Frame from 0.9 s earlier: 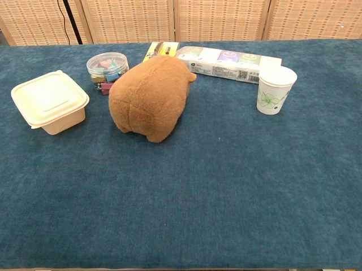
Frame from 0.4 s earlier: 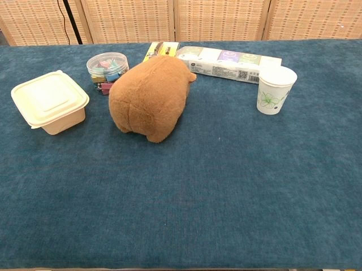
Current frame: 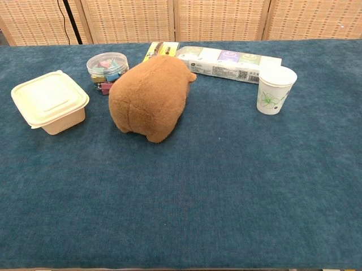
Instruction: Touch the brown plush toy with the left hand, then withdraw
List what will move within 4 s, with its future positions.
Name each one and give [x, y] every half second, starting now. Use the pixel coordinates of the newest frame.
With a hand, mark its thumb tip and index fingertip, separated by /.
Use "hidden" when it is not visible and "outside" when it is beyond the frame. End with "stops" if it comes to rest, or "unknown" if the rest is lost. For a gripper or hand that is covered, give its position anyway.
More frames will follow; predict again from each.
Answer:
brown plush toy: [150, 98] [150, 98] [150, 98] [155, 100] [159, 102] [160, 102] [154, 99] [150, 98] [150, 98]
left robot hand: outside [113, 32]/[102, 0] [188, 71]/[183, 32] [201, 86]/[196, 48] [210, 96]/[205, 57] [214, 91]/[207, 53] [208, 67]/[204, 30] [171, 22]/[167, 0] outside

